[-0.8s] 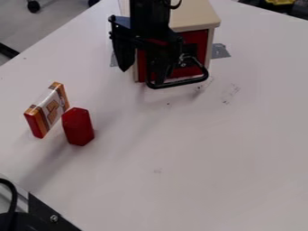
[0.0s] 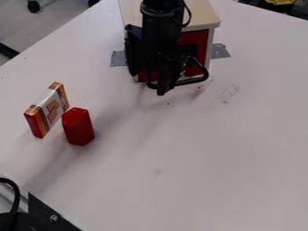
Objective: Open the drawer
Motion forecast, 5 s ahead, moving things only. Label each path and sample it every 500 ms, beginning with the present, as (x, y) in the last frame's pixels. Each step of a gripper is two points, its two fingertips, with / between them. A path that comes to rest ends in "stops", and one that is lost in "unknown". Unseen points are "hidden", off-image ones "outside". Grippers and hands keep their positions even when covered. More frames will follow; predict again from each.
red wooden drawer with black handle: (172, 50) (172, 50) (172, 50) (172, 50) (172, 50) (172, 50) (172, 50) (173, 52) (174, 56) (175, 61) (177, 69)
black robot gripper: (134, 76)/(161, 95) (146, 75)/(162, 97) (158, 74)/(166, 99) (168, 75)/(174, 101) (173, 78)/(178, 105) (174, 80)/(176, 106) (174, 83)/(175, 95) (174, 87)/(175, 93) (175, 92)/(176, 99) (175, 99)/(176, 106) (179, 110)/(180, 117)

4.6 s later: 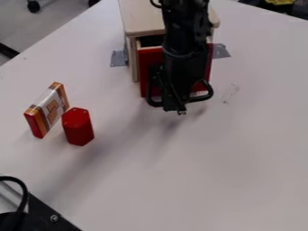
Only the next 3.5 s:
red wooden drawer with black handle: (175, 62) (178, 71) (180, 80) (181, 85) stops
black robot gripper: (175, 101)/(176, 108) (179, 112)/(180, 119) (184, 124)/(185, 131) (186, 124)/(188, 134) (190, 93)/(196, 113) outside outside outside

